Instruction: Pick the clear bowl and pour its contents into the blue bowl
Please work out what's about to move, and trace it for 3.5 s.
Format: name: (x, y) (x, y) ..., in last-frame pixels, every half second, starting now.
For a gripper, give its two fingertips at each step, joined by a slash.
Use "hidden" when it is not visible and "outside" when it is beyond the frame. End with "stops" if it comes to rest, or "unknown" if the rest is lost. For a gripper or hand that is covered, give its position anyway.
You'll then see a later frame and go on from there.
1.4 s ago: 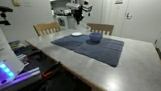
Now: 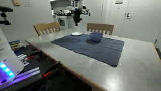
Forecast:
clear plastic container: (79, 29) (79, 32) (79, 34) (80, 34) (81, 35) (82, 36) stops
gripper: (77, 26)/(76, 26) (76, 29)/(76, 29) (75, 32)/(75, 32) (76, 32)/(76, 32) (77, 32)/(76, 32) (78, 33)/(77, 33) (79, 32)/(77, 32) (81, 31)/(75, 30)

